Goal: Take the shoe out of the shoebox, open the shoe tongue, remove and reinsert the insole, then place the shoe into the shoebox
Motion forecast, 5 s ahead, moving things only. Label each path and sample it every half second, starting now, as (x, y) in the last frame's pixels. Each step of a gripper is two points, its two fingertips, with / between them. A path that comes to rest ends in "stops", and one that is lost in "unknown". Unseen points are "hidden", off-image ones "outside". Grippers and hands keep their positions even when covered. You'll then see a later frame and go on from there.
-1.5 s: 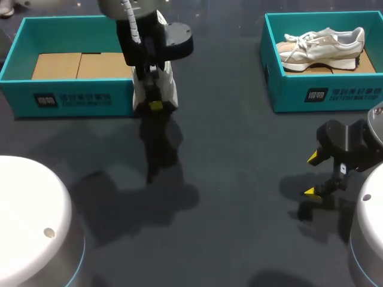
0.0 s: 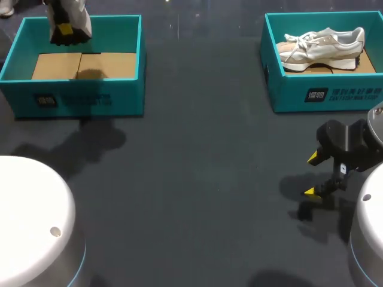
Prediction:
white sneaker with black logo: (66, 9) (56, 7) (46, 5) (35, 4) (38, 4) (50, 7) (60, 15) (68, 22) (67, 24) (66, 35) (68, 50)
robot's left gripper: (69, 30)/(69, 34) (65, 28)/(65, 31) (40, 21)/(39, 24) (23, 20)/(20, 23) (16, 18)/(12, 20) (15, 19)/(10, 22) (9, 24)/(3, 25) (12, 28)/(5, 28) (10, 27)/(4, 26) (12, 36)/(5, 36) (16, 51)/(10, 50)

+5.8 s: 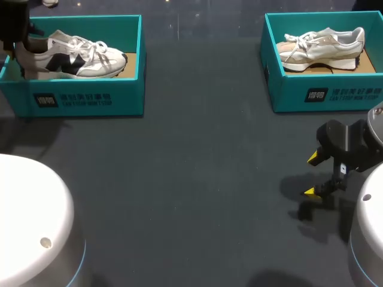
white sneaker with black logo: (71, 59) (75, 67) (80, 74) (83, 77) stops
robot's left gripper: (18, 58)/(13, 57) (24, 67)/(18, 66) (29, 75)/(24, 75) (35, 80)/(30, 79) (36, 84)/(31, 83) (37, 85)/(31, 85) (41, 84)/(27, 82) (45, 73)/(19, 71) (37, 58)/(4, 56) (13, 48)/outside (8, 45)/outside

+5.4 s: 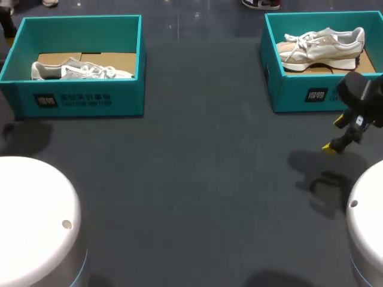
robot's right gripper: (324, 154)/(334, 131) (339, 123)/(350, 101) (346, 109)/(363, 91) (357, 68)/(379, 54) (356, 62)/(378, 50) (345, 38)/(372, 26) (342, 29)/(369, 18) (346, 31)/(375, 23) (344, 32)/(373, 24) (345, 38)/(374, 31) (347, 40)/(375, 33)

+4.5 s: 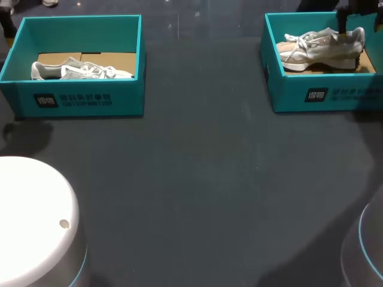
beige and white sneaker: (322, 50) (322, 50) (322, 50) (322, 50) (322, 50) (322, 50) (321, 49) (326, 44) (331, 33) (333, 23) (332, 15)
robot's right gripper: (345, 38)/(374, 31) (347, 40)/(375, 33) (350, 43)/(371, 39) (352, 46)/(369, 42) (352, 49)/(367, 47) (352, 52)/(365, 51) (357, 50)/(362, 49) (368, 42)/(373, 41) (374, 30)/(380, 29) (382, 14)/outside outside

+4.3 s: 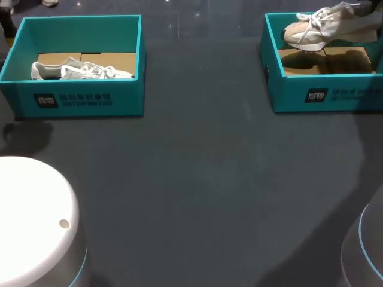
beige and white sneaker: (334, 26) (333, 18) (331, 10) (327, 6) (311, 8) (286, 25) (263, 58) (241, 98) (219, 137) (205, 157) (206, 169)
robot's right gripper: (380, 21)/outside outside outside outside outside (341, 15)/(348, 13) (324, 47)/(331, 45) (303, 93)/(311, 92) (283, 131)/(291, 130) (266, 150)/(273, 149) (264, 162)/(270, 161)

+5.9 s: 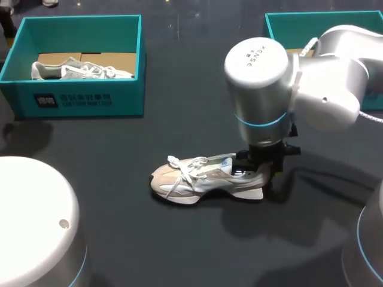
robot's right gripper: (266, 175)/(272, 175) (265, 180)/(271, 180) (263, 181)/(272, 180) (245, 168)/(278, 166) (251, 146)/(282, 135) (270, 148)/(294, 133) (297, 158)/(307, 134) (305, 171)/(311, 143) (312, 179)/(315, 149) (316, 186)/(320, 158) (319, 190)/(322, 163)

